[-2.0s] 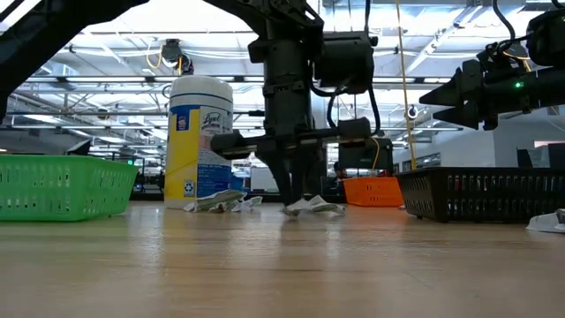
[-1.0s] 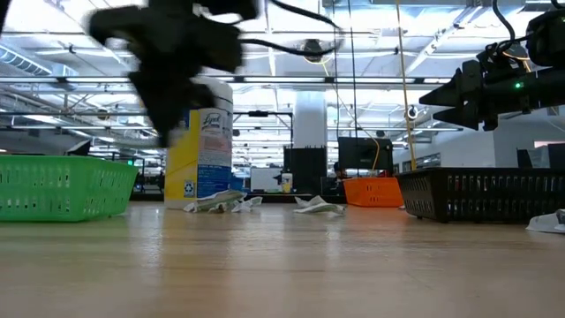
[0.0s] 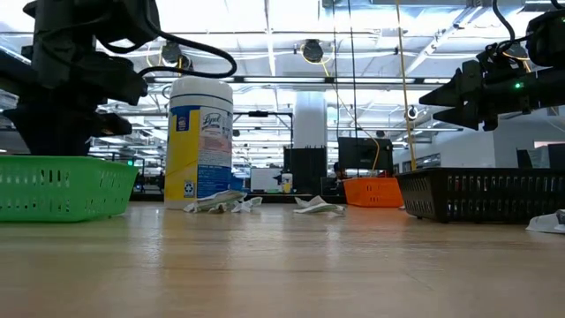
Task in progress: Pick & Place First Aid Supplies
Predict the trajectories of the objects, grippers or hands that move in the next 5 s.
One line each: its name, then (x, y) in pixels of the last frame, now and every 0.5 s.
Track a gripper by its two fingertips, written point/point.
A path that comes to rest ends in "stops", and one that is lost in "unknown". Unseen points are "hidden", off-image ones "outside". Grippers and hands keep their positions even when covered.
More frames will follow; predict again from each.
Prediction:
flat white bandage packet: (320, 208) (320, 208) (320, 208) (320, 208) (320, 208) (320, 208) (320, 208) (300, 173) (281, 137) (240, 121) (166, 133)
robot's left gripper: (58, 186)/(55, 185) (74, 177)/(36, 167) (123, 140)/(81, 119) (229, 138)/(205, 116) (299, 158)/(280, 147) (324, 173)/(302, 174) (332, 206)/(310, 216) (310, 214)/(307, 215) (294, 159)/(294, 159) (229, 120)/(229, 120) (120, 134)/(120, 134)

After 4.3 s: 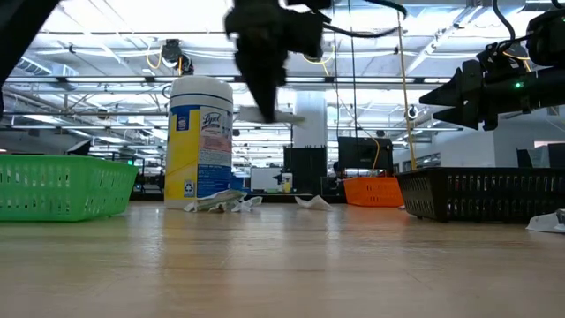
flat white bandage packet: (269, 116) (196, 128) (122, 140) (64, 150) hidden hidden hidden hidden hidden hidden hidden
robot's left gripper: (271, 123)/(271, 123) (158, 125)/(158, 125) (85, 138)/(85, 138) (69, 167)/(68, 167) (63, 179)/(45, 177) (105, 146)/(59, 132) (199, 130)/(171, 113) (297, 151)/(303, 137) (320, 163)/(352, 153) (307, 182)/(340, 175) (312, 197)/(337, 188)

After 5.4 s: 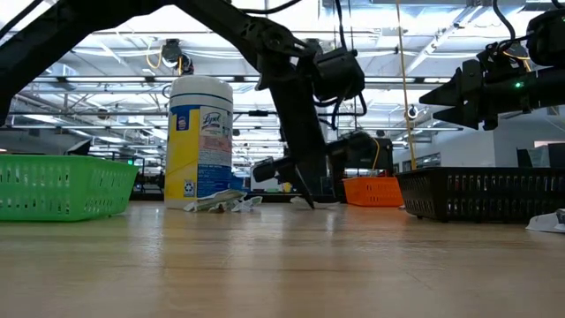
white gauze packet: (313, 203) (313, 203) (315, 203) (318, 202) (299, 182) (286, 141) (158, 141) (60, 148) (32, 157) hidden hidden
robot's left gripper: (318, 206)/(340, 199) (340, 179)/(358, 173) (308, 200)/(326, 204) (305, 215)/(311, 217) (302, 176)/(303, 176) (278, 145)/(278, 145) (159, 141)/(159, 141) (49, 152)/(49, 152) (17, 160)/(16, 159) (17, 153)/(4, 149) (68, 124)/(69, 122)

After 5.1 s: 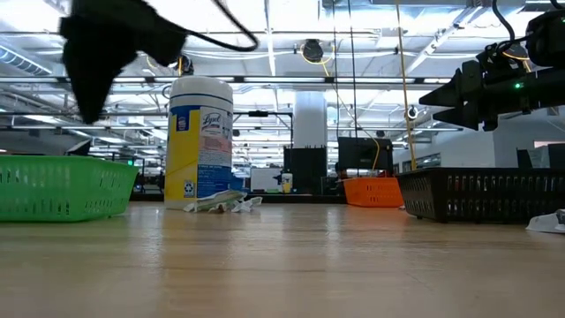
green-printed white bandage packet: (219, 200) (219, 200) (219, 200) (219, 200) (219, 200) (219, 200) (220, 201) (220, 202) (211, 195) (200, 151) (124, 130)
robot's left gripper: (86, 124)/(91, 122) (193, 133)/(212, 132) (224, 173)/(243, 177) (219, 183)/(238, 190) (195, 190)/(216, 198) (182, 181)/(199, 192) (190, 193)/(204, 204) (201, 202)/(215, 213) (199, 211)/(201, 212) (187, 156)/(188, 157) (109, 135)/(109, 135)

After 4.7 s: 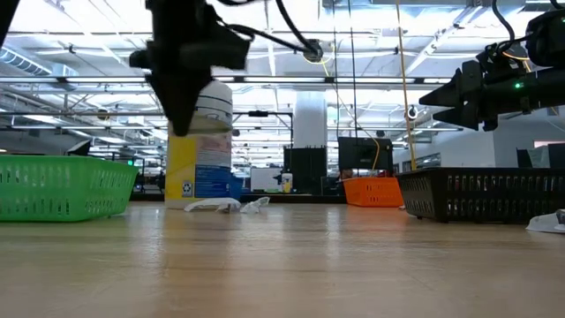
green-printed white bandage packet: (198, 126) (75, 133) (40, 140) hidden hidden hidden hidden hidden hidden hidden hidden
robot's left gripper: (178, 136)/(178, 136) (55, 138)/(55, 138) (12, 144)/(11, 144) (31, 146)/outside (74, 120)/(86, 118) (147, 128)/(186, 125) (228, 143)/(268, 139) (249, 158)/(283, 157) (250, 198)/(282, 202) (241, 207)/(271, 210) (251, 212)/(260, 214)

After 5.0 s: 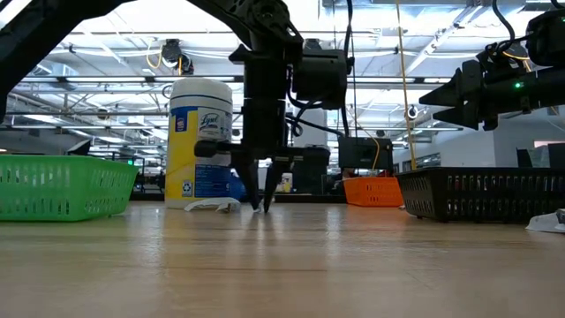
narrow white bandage packet: (262, 205) (275, 177) (273, 159) (203, 137) (115, 135) (60, 161) hidden hidden hidden hidden hidden
robot's left gripper: (251, 212)/(260, 214) (260, 186)/(260, 186) (251, 160)/(251, 160) (167, 139)/(166, 139) (85, 142)/(85, 142) (33, 179)/(31, 180) (46, 162)/(28, 164) (95, 133)/(117, 127) (172, 149)/(205, 146) (206, 186)/(238, 184) (206, 201)/(237, 201)

